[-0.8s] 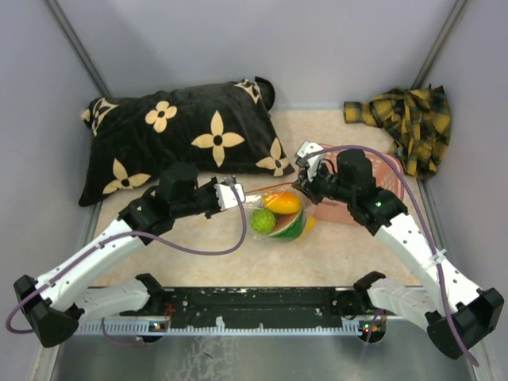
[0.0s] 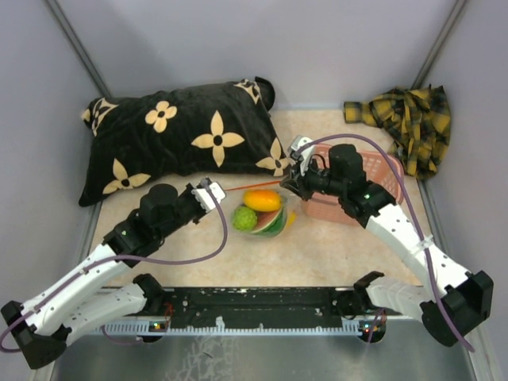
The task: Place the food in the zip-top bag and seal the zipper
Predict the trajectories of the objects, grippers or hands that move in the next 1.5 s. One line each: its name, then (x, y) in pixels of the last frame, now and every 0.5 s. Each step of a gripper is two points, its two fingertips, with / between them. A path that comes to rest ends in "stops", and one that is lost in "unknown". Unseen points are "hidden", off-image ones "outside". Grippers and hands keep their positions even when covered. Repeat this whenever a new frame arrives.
clear zip-top bag with toy food: (261, 210) (258, 209) (260, 201) (264, 193)
robot's left gripper: (212, 190)/(213, 192) (203, 191)/(210, 198) (179, 181)/(202, 192) (143, 181)/(173, 185)
robot's right gripper: (282, 182)/(282, 181) (274, 183)/(274, 183) (265, 188)/(268, 184) (295, 179)/(318, 165)

